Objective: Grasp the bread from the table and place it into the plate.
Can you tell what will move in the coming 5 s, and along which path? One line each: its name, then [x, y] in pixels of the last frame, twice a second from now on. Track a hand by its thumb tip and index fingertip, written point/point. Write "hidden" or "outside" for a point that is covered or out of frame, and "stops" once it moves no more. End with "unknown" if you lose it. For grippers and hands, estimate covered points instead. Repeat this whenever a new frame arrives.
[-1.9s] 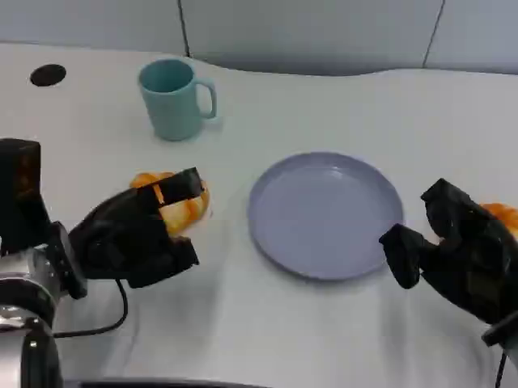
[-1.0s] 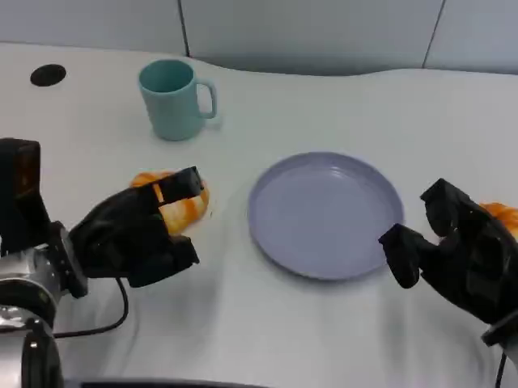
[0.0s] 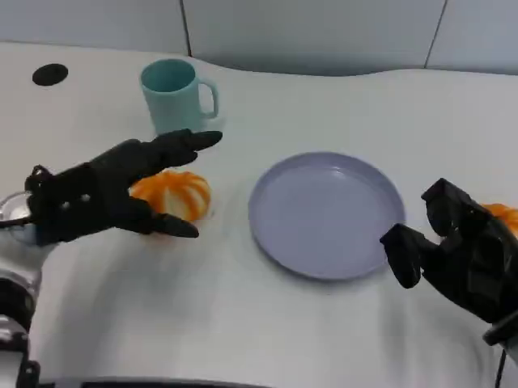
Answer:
orange striped bread roll: [171, 203] [171, 203] [170, 203] [169, 203] [169, 204] [185, 201] [164, 200] [164, 200] [166, 201] [168, 203] [171, 201]
left robot hand: [197, 234]/[222, 136] [178, 228]/[192, 158] [170, 217]/[179, 166] [181, 196]/[191, 151] [192, 176]/[202, 137] [275, 143]/[303, 105] [362, 183]/[410, 145] [359, 192]/[407, 158] [269, 187]/[312, 135] [180, 182]/[216, 113] [164, 202]/[188, 143]
right robot hand: [409, 286]/[443, 234] [409, 286]/[443, 234] [410, 286]/[444, 234] [410, 284]/[445, 232] [410, 282]/[446, 231] [402, 282]/[439, 230] [407, 280]/[445, 229] [408, 280]/[446, 229] [414, 282]/[452, 230] [421, 283]/[458, 231] [422, 281]/[460, 229]

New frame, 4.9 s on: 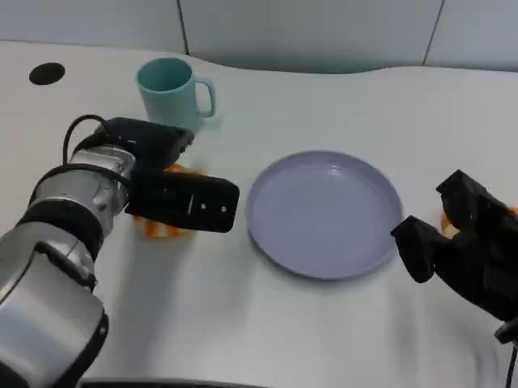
left robot hand: [166, 198]/[191, 139] [156, 216]/[174, 161] [160, 220]/[177, 157] [164, 220]/[183, 153] [166, 218]/[186, 148] [167, 216]/[188, 144] [167, 215]/[190, 144] [167, 216]/[192, 147] [167, 218]/[191, 155] [166, 220]/[187, 161] [166, 221]/[188, 161]

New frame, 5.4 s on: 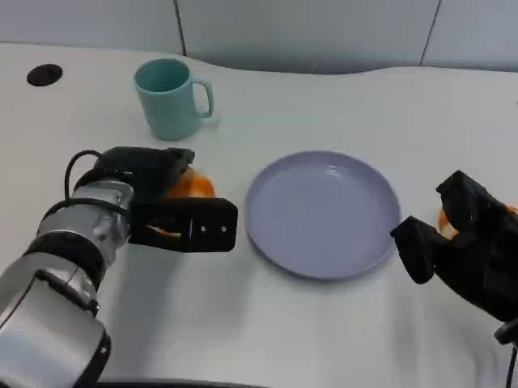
left robot hand: [168, 223]/[191, 160] [173, 216]/[195, 165] [177, 209]/[199, 170] [178, 207]/[204, 165] [170, 218]/[197, 166] [169, 221]/[194, 167] [169, 222]/[193, 168] [170, 223]/[191, 169] [167, 226]/[192, 163] stops

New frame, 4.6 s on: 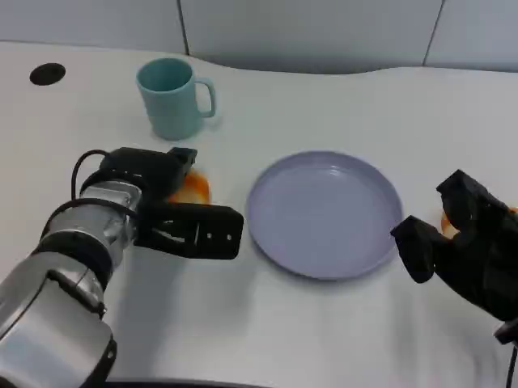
left robot hand: [166, 228]/[192, 162] [167, 227]/[193, 163] [170, 225]/[196, 164] [173, 221]/[197, 165] stops

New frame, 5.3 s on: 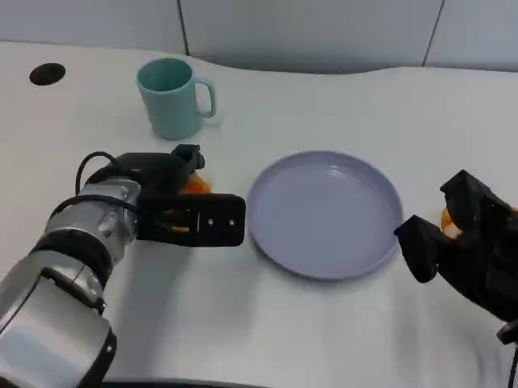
orange striped bread roll: [176, 201] [176, 201] [176, 202] [176, 199] [180, 183] [182, 171] [183, 163] stops
left robot hand: [173, 221]/[201, 167] [173, 222]/[201, 165] [173, 222]/[199, 174] [174, 221]/[198, 171] [179, 219]/[198, 149] [185, 227]/[195, 153] [186, 231]/[193, 160] [181, 227]/[195, 171] [182, 219]/[203, 169] [184, 211]/[213, 163] [184, 202]/[220, 151]

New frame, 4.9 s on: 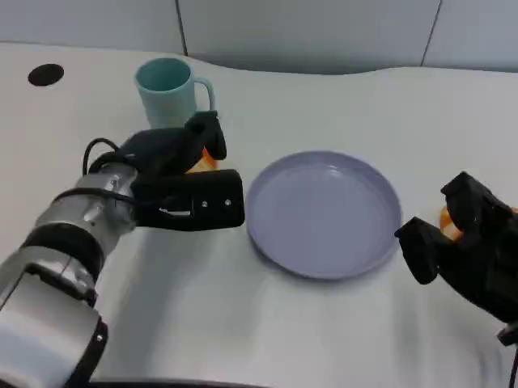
left robot hand: [186, 204]/[220, 158] [174, 194]/[219, 124] [165, 204]/[200, 143] [160, 209]/[190, 149] [151, 220]/[176, 157] [143, 235]/[156, 179] [146, 224]/[141, 204] [156, 205]/[127, 228] [159, 206]/[115, 235] [164, 197]/[114, 238] [178, 148]/[128, 203]

